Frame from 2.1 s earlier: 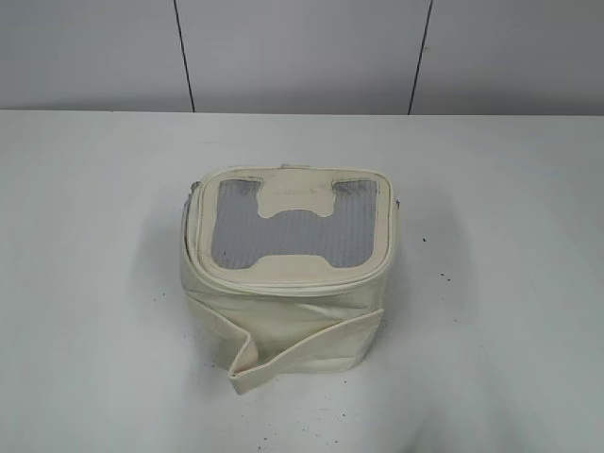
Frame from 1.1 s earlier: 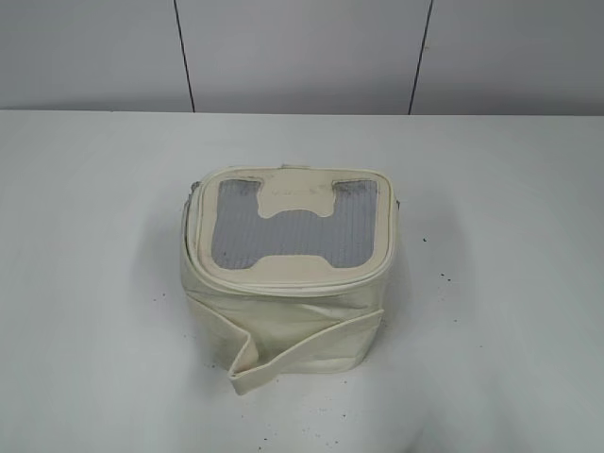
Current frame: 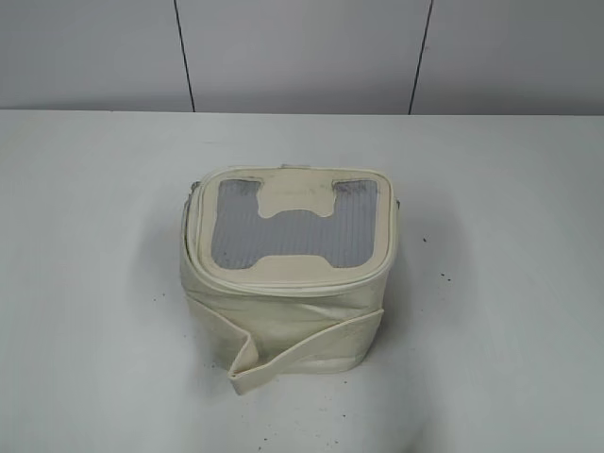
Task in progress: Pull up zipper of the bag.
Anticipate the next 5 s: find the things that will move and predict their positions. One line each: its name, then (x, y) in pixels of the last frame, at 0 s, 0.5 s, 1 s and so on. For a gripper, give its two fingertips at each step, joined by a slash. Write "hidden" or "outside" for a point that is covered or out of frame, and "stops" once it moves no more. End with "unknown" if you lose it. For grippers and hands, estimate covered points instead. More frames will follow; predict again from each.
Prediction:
metal ring zipper pull: (192, 193) (192, 193) (192, 193) (192, 193) (189, 191) (181, 188) (182, 188) (183, 188) (183, 188) (169, 198) (164, 231)
robot's left gripper: outside outside (52, 188)/(77, 188) (118, 191)/(139, 192) (139, 185)/(158, 192) (124, 190)/(143, 219) (137, 159)/(153, 194) (163, 156)/(168, 200) (177, 197)/(177, 200) (156, 218)/(156, 219) (143, 256)/(143, 256)
robot's right gripper: outside (527, 139)/(571, 108) (357, 118)/(378, 92) (244, 154)/(258, 130) (252, 186)/(263, 170) (255, 185)/(256, 184) (255, 185)/(256, 184) (255, 185)/(256, 184) (255, 185)/(256, 184) (253, 187)/(254, 185) (251, 181)/(252, 181)

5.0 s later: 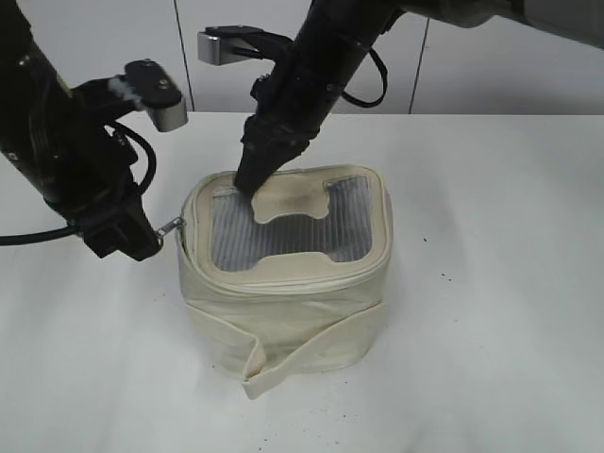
cream fabric bag with mesh lid: (285, 272) (293, 256) (319, 247) (315, 243) (318, 243) (318, 241) (302, 240) (297, 242) (302, 245) stops
metal ring zipper pull: (164, 231) (182, 267) hidden hidden hidden hidden (198, 229) (182, 226) hidden (253, 264) (248, 264)
metal ring zipper pull: hidden (391, 231) hidden hidden hidden hidden (404, 203) (395, 208) hidden (398, 212) (400, 214)
robot's left gripper: (143, 256)/(143, 256) (178, 295)/(178, 295) (300, 301)/(300, 301) (227, 309)/(227, 309) (290, 290)/(290, 290) (312, 283)/(312, 283) (168, 216)/(168, 216) (197, 235)/(197, 235) (322, 311)/(322, 311) (229, 254)/(229, 254) (212, 253)/(212, 253)
robot's right gripper: (251, 181)/(252, 181) (267, 160)/(269, 160) (272, 160)/(274, 159) (273, 154)/(274, 154) stops

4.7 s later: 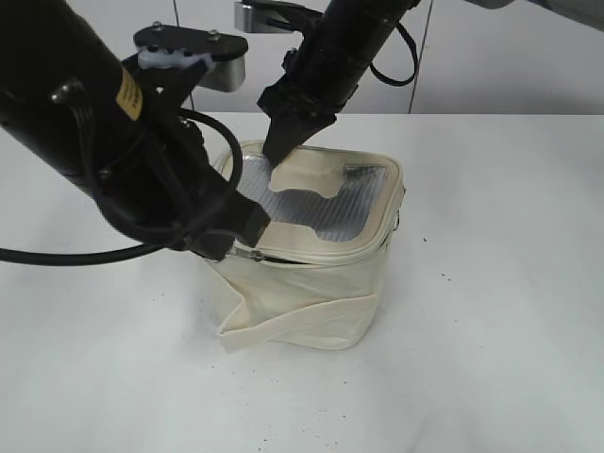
metal ring zipper pull: (239, 252) (253, 270) (265, 286) (261, 286) (257, 287) (264, 293) (268, 294) (269, 294) (278, 294) (298, 293) (299, 294)
metal ring zipper pull: (398, 212) (401, 214) (403, 216) (402, 218) (402, 222) (398, 232) (399, 231) (401, 226) (405, 216) (412, 200) hidden
robot's left gripper: (217, 250)/(217, 250) (206, 249)/(217, 254) (193, 134)/(240, 164) (273, 106)/(302, 137) (340, 147)/(362, 173) (353, 182)/(355, 184) (353, 181)/(355, 183) (351, 181)/(353, 183) (350, 178)/(352, 180) (350, 172)/(353, 173) (347, 173)/(349, 175)
robot's right gripper: (276, 153)/(278, 153) (273, 153)/(281, 150) (291, 120)/(326, 112) (408, 104)/(444, 103) (489, 215)/(529, 215) (454, 258)/(487, 253) (407, 242)/(428, 229) (382, 231)/(394, 223) (403, 245)/(416, 240) (409, 301)/(409, 301) (465, 257)/(473, 253)

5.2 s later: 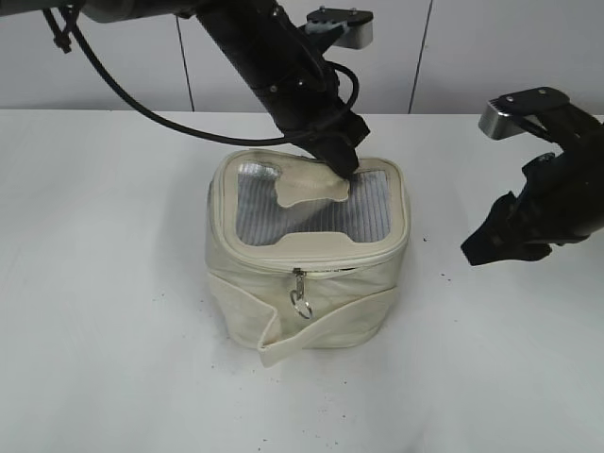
metal ring zipper pull: (300, 295) (300, 295) (295, 295) (296, 296) (296, 297) (284, 294) (277, 293) stops
metal ring zipper pull: hidden hidden hidden (415, 236) (409, 263) (327, 287) (303, 293) (298, 299) stops
robot's left gripper: (347, 174)/(350, 176) (347, 175)/(350, 176) (347, 175)/(349, 176) (346, 176)/(349, 177) (347, 176)/(350, 177) (346, 178)/(349, 179) (346, 178)/(348, 180) (317, 147)/(333, 158) outside/(189, 12) outside outside
robot's right gripper: (468, 255)/(485, 246) (429, 236)/(456, 211) (392, 224)/(408, 210) (406, 235)/(407, 234) (429, 284)/(430, 283) (324, 306)/(325, 306) (296, 317)/(303, 310) (369, 274)/(426, 246) outside (564, 246)/outside outside

